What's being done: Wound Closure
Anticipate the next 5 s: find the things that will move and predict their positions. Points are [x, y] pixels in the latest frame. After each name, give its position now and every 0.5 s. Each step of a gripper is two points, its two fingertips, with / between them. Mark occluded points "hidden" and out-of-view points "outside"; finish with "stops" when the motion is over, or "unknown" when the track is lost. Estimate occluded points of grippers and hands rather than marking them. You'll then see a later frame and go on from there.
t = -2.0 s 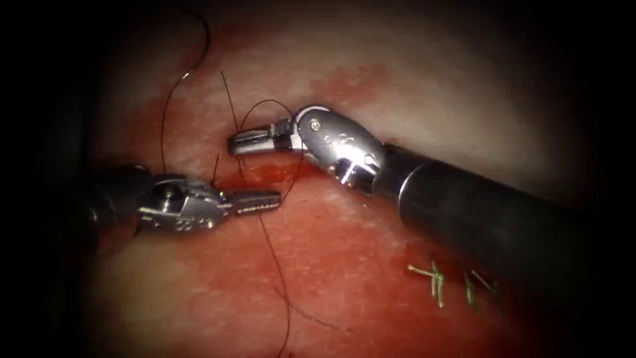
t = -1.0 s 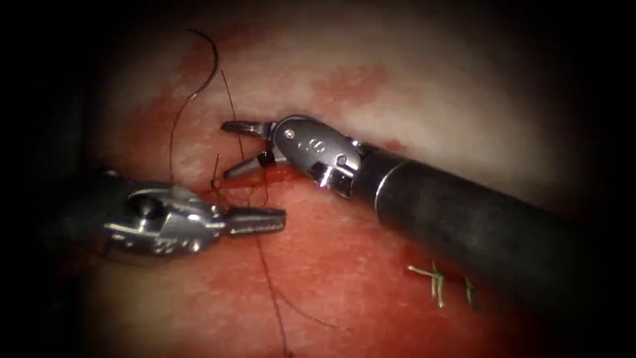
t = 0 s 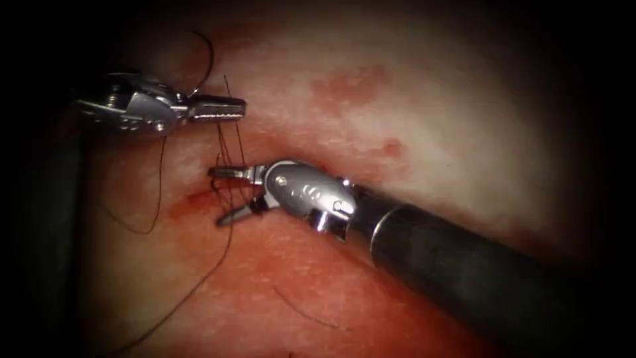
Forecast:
long black suture thread: [199, 189] [197, 189] [197, 194] [202, 198] [211, 205] [225, 209] [229, 209] [227, 209] [222, 209] [207, 201] [192, 183]
curved suture needle: [207, 65] [202, 60] [192, 62] [194, 64] [193, 72] stops
left gripper: [245, 104]/[244, 113] [240, 97]/[240, 106] [225, 123]/[224, 131] [234, 142]/[233, 149] [245, 186]/[245, 194] [265, 200]/[264, 208] [267, 203]/[267, 211] [262, 198]/[261, 206] [253, 197]/[253, 205] [225, 171]/[225, 179] [211, 99]/[211, 107]
right gripper: [209, 173]/[218, 223] [203, 187]/[215, 239] [218, 161]/[232, 216] [217, 162]/[230, 216] [224, 140]/[231, 188] [234, 136]/[231, 172] [242, 137]/[232, 165] [241, 140]/[229, 167] [228, 142]/[224, 152] [229, 149]/[227, 155] [235, 163]/[233, 169]

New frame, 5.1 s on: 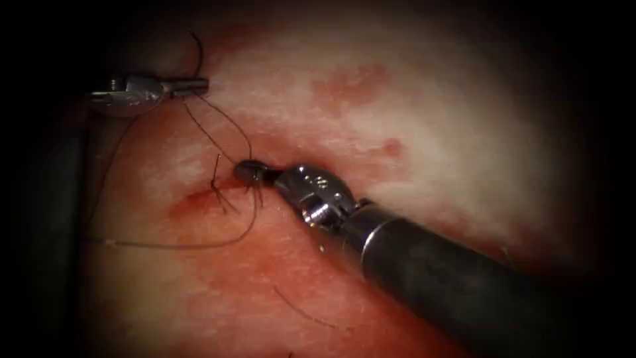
long black suture thread: [189, 179] [194, 149] [199, 119] [204, 114] [211, 124] [212, 127] [199, 134] [204, 154] [197, 194] [211, 204] [234, 214]
short black thread offcut: [307, 315] [307, 315] [307, 315] [307, 315] [307, 315] [307, 315] [307, 315] [310, 341] stops
left gripper: [209, 83]/[209, 91] [213, 42]/[213, 49] [217, 2]/[217, 8] outside outside outside outside [200, 100]/[200, 109] [238, 175]/[238, 185] [264, 203]/[264, 214] [292, 217]/[292, 228]
right gripper: [237, 166]/[235, 172] [244, 199]/[242, 205] [252, 232]/[250, 238] [251, 234]/[249, 240] [256, 258]/[254, 264] [261, 264]/[259, 270] [259, 270]/[257, 275] [291, 191]/[285, 243] [227, 145]/[227, 152] [211, 145]/[214, 153] [186, 171]/[190, 178]

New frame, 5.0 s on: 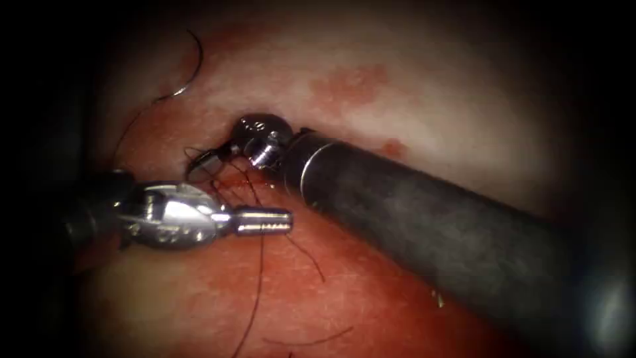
long black suture thread: [234, 214] [240, 214] [239, 210] [237, 206] [232, 204] [225, 204] [218, 204] [234, 202] [255, 200] [258, 202] [250, 206]
left gripper: [292, 217]/[292, 228] [303, 219]/[303, 229] [294, 209]/[294, 219] [284, 200]/[284, 209] [274, 200]/[274, 209] [263, 207]/[263, 216] [253, 213]/[252, 222] [283, 216]/[282, 225] [323, 218]/[322, 227] [327, 220]/[326, 229] [308, 222]/[307, 230]
right gripper: [186, 171]/[190, 178] [180, 173]/[185, 180] [192, 167]/[196, 174] [204, 161]/[207, 168] [223, 141]/[229, 157] [248, 112]/[258, 141] [272, 82]/[286, 125] [249, 107]/[260, 139] [214, 146]/[221, 161] [205, 161]/[210, 169] [213, 161]/[218, 169]

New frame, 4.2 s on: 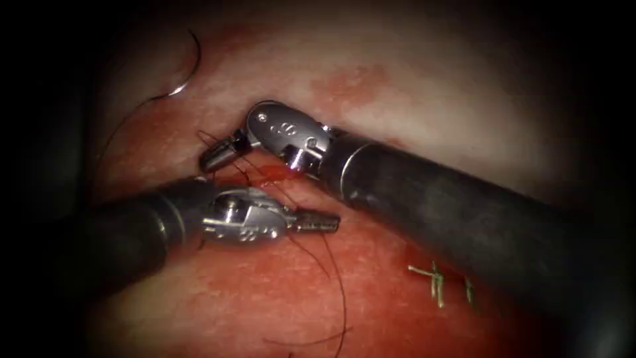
long black suture thread: [263, 199] [255, 204] [247, 208] [238, 213] [251, 214] [256, 214] [253, 214] [248, 214] [237, 214] stops
left gripper: [339, 219]/[338, 228] [320, 221]/[319, 229] [300, 223]/[299, 231] [281, 225]/[280, 233] [310, 243]/[309, 251] [318, 245]/[317, 253] [300, 226]/[299, 234] [276, 204]/[274, 212] [256, 199]/[255, 207] [252, 196]/[251, 204] [248, 196]/[246, 203]
right gripper: [200, 161]/[205, 169] [208, 161]/[213, 169] [216, 161]/[221, 169] [225, 161]/[230, 169] [189, 176]/[194, 184] [167, 168]/[183, 196] [177, 169]/[198, 201] [194, 175]/[218, 205] [202, 186]/[229, 206] [237, 208]/[260, 226] [250, 223]/[274, 237]

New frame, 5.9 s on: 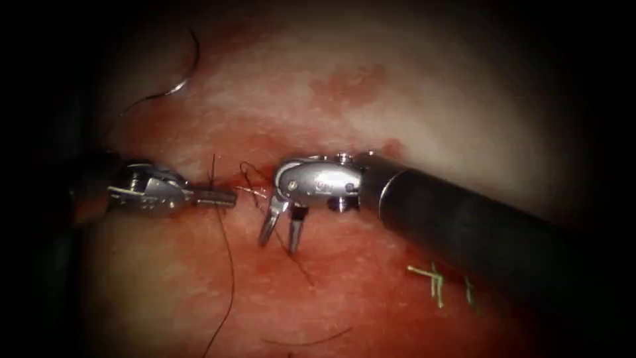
long black suture thread: [229, 214] [221, 214] [221, 211] [232, 212] [244, 214] [251, 209] [254, 213] [253, 212] [251, 209] [251, 206] [243, 218]
short black thread offcut: [310, 341] [310, 341] [310, 341] [310, 341] [310, 341] [310, 341] [310, 341] [310, 345] [310, 350] stops
left gripper: [237, 197]/[235, 205] [235, 203]/[234, 211] [237, 229]/[235, 237] [254, 278]/[252, 286] [271, 326]/[269, 336] [284, 354]/[283, 357] outside outside outside outside outside
right gripper: [261, 245]/[292, 253] [242, 234]/[250, 239] [232, 208]/[240, 213] [228, 174]/[234, 180] [225, 141]/[229, 147] [222, 121]/[224, 127] [221, 130]/[223, 136] [222, 126]/[224, 132] [224, 119]/[226, 125] [225, 114]/[227, 120] [229, 102]/[221, 123]

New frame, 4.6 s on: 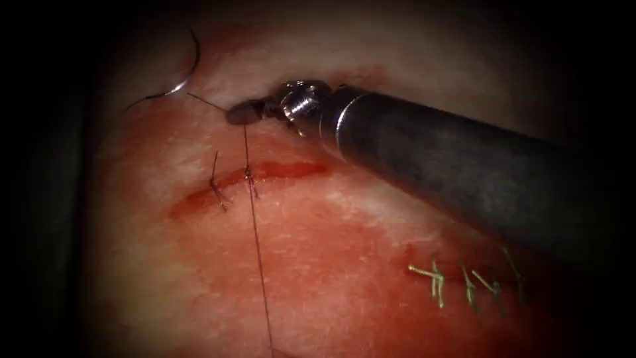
long black suture thread: [251, 205] [241, 221] [219, 210] [197, 200] [186, 189] [200, 187] [227, 195] [241, 199] stops
left gripper: outside outside outside outside [194, 184]/[194, 193] [207, 167]/[207, 176] [239, 172]/[238, 181] [256, 178]/[255, 186] stops
right gripper: [226, 113]/[228, 119] [230, 99]/[220, 124] [226, 100]/[220, 131] [223, 100]/[220, 138] [216, 108]/[216, 148] [209, 126]/[210, 145] [205, 132]/[207, 140] [210, 127]/[204, 139] [220, 119]/[203, 140] [224, 117]/[203, 140] [207, 128]/[207, 134]

